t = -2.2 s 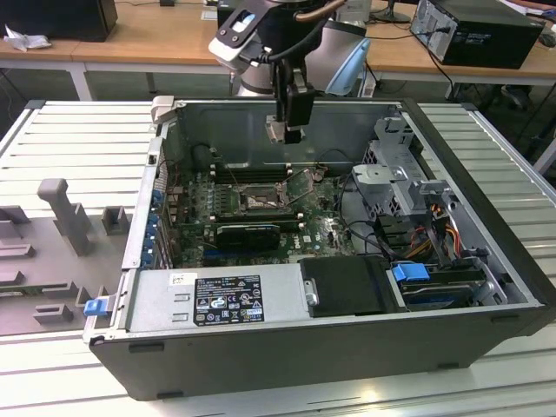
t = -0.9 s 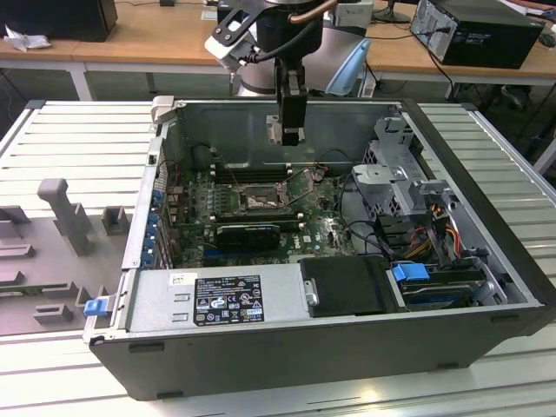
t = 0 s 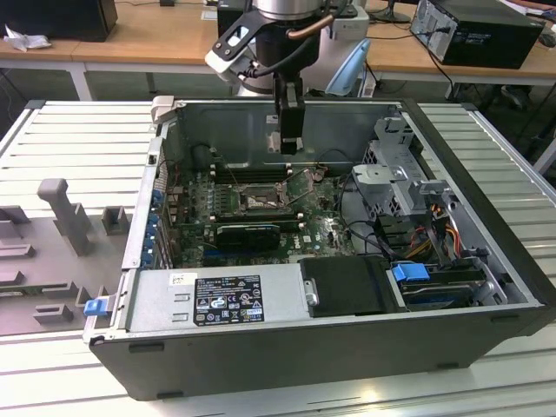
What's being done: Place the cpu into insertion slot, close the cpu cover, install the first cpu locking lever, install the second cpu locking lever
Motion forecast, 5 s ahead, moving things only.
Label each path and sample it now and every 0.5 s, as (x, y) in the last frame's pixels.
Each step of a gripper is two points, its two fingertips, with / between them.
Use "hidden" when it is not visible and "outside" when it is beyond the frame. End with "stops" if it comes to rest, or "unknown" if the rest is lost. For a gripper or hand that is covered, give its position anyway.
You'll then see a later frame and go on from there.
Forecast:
silver CPU chip: (285, 142) (285, 143) (285, 145) (285, 146) (284, 148) (284, 151) (284, 154) (283, 156) stops
gripper: (288, 155)/(286, 136) (288, 157)/(285, 138) (288, 157)/(285, 139) (288, 159)/(285, 141) (287, 161)/(285, 142) (287, 163)/(285, 144) (287, 166)/(284, 148) (286, 169)/(284, 150) stops

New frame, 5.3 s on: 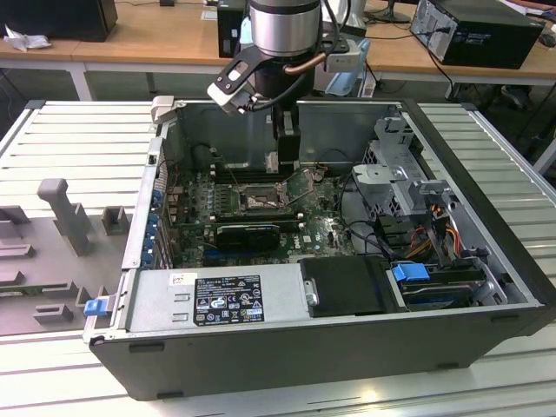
silver CPU chip: (283, 162) (283, 164) (282, 166) (282, 168) (282, 170) (280, 174) (277, 178) (275, 182) (273, 185) (271, 187) (266, 189)
gripper: (286, 174)/(283, 156) (286, 176)/(283, 157) (285, 178)/(283, 159) (285, 181)/(282, 162) (284, 183)/(282, 164) (284, 185)/(281, 166) (282, 188)/(280, 170) (276, 194)/(274, 176) (275, 198)/(272, 179) (272, 200)/(270, 181) (267, 201)/(265, 183)

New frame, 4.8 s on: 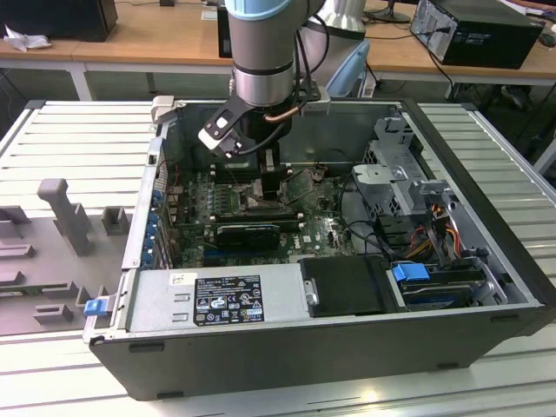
gripper: (269, 200)/(267, 182) (265, 202)/(263, 184) (264, 204)/(262, 187) (264, 206)/(262, 189) (264, 208)/(262, 190) (264, 208)/(262, 190) (264, 207)/(262, 187) (264, 204)/(262, 188) stops

